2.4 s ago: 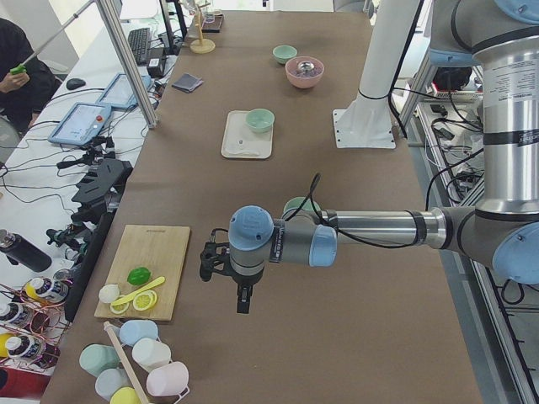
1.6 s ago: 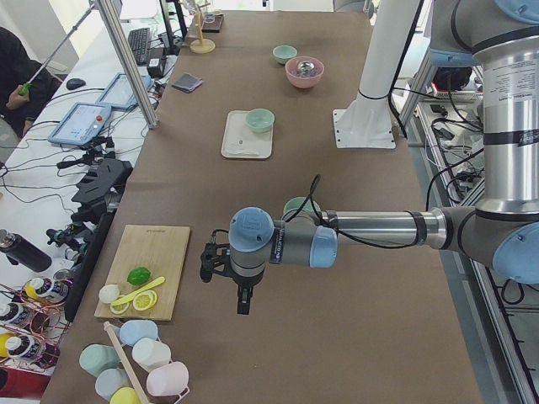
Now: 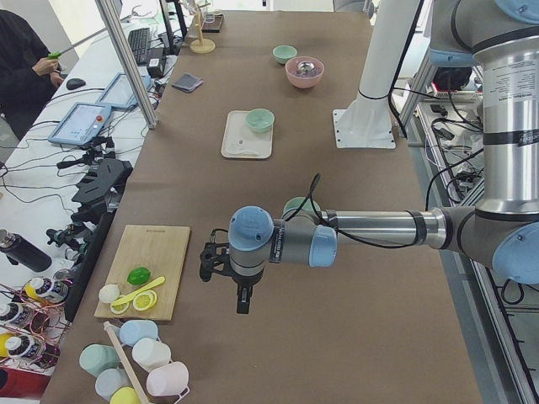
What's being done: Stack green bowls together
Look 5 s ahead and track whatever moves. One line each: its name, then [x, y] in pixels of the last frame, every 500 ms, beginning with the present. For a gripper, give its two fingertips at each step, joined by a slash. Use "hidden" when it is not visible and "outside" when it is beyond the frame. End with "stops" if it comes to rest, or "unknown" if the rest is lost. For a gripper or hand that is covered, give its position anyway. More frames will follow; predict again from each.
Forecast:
robot's left gripper: [243, 306]/[247, 274] [242, 314]/[246, 282] [241, 315]/[245, 283] [239, 310]/[244, 278] [246, 298]/[251, 267] [248, 280]/[254, 250] [259, 244]/[261, 219] [276, 229]/[277, 207] [291, 232]/[291, 212] [295, 235]/[295, 218] [298, 235]/[298, 221]

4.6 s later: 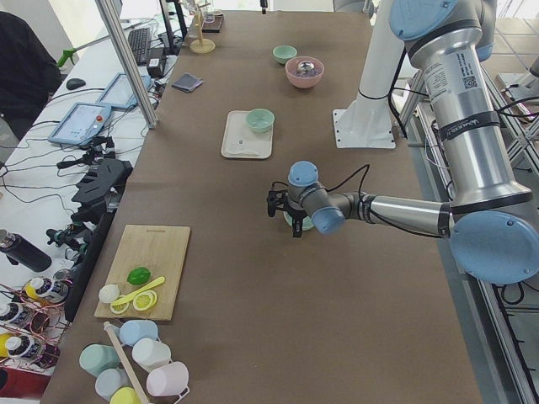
green bowl: [301, 214] [301, 214] [301, 214] [300, 213] [300, 212] [294, 205] [281, 190] [264, 155] [247, 115] [247, 113] [247, 111]
robot's left gripper: [295, 235]/[296, 218] [298, 235]/[299, 221] [298, 232]/[299, 225] [299, 231]/[299, 226] [300, 230]/[300, 228] [302, 221]/[302, 221] [288, 207]/[288, 206] [264, 169]/[263, 168] [251, 127]/[251, 126] [252, 120]/[252, 120] [252, 120]/[252, 120]
robot's right gripper: [266, 14]/[268, 8] [266, 14]/[268, 8] [266, 14]/[268, 9] [266, 14]/[268, 8] [266, 14]/[268, 8] [265, 14]/[267, 8] [266, 20]/[267, 14] [273, 30]/[273, 23] [278, 41]/[278, 33] [279, 50]/[279, 43] [282, 52]/[282, 45]

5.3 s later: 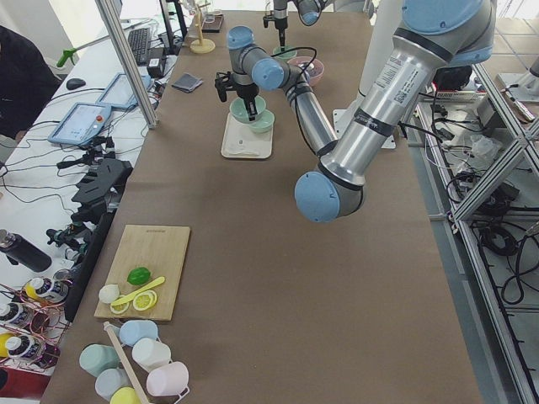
green bowl: [248, 109] [249, 110] [250, 110] [251, 110] [255, 109] [259, 107] [260, 107] [259, 109] [260, 112] stops
green bowl: [285, 55] [285, 53] [285, 52] [285, 51] [283, 46] [280, 41] [278, 39] stops
robot's left gripper: [253, 120]/[252, 120] [253, 120]/[252, 120] [253, 121]/[252, 120] [254, 121]/[254, 120] [259, 119]/[259, 119] [263, 116]/[263, 116] [264, 114]/[264, 114] [263, 117]/[263, 117] [266, 121]/[265, 121] stops
robot's right gripper: [284, 51]/[284, 45] [286, 50]/[286, 47] [287, 48]/[287, 47] [286, 45]/[286, 45] [284, 36]/[284, 35] [281, 33]/[281, 33] stops

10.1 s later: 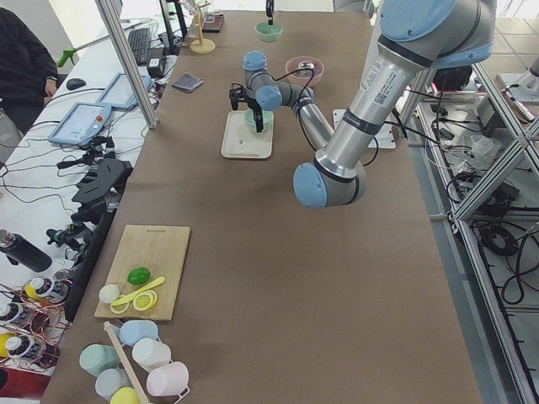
green bowl: [269, 32] [265, 54] [263, 70] hidden hidden hidden hidden hidden hidden hidden hidden
robot's left gripper: [259, 132]/[257, 116] [252, 144]/[252, 127] [247, 151]/[248, 134] stops
robot's right gripper: [272, 26]/[272, 25] [267, 38]/[267, 38] [261, 71]/[261, 71] [260, 92]/[260, 91] [261, 98]/[261, 97] [258, 102]/[259, 101] [258, 103]/[258, 103] stops

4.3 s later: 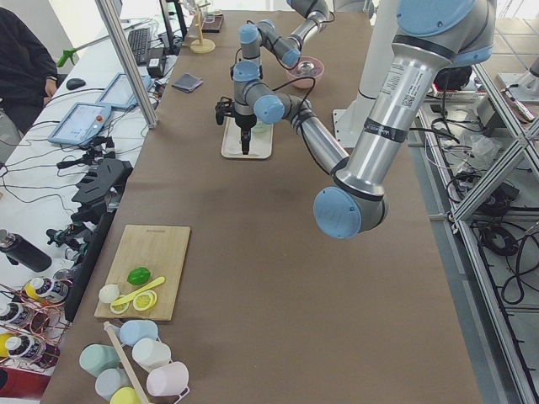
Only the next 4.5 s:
robot's left gripper: [246, 154]/[246, 137] [246, 154]/[246, 137] [246, 154]/[246, 137] [245, 155]/[246, 138] [243, 155]/[244, 139] [229, 171]/[232, 152] [222, 214]/[227, 192] [225, 234]/[227, 209] [239, 258]/[238, 231] [246, 285]/[244, 256]
robot's right gripper: [259, 105]/[259, 105] [259, 106]/[259, 105] [259, 106]/[259, 105] [258, 106]/[258, 103] [248, 89]/[251, 82] [243, 60]/[247, 53] [251, 27]/[252, 20] [263, 7]/[264, 1] [268, 6]/outside [268, 6]/outside

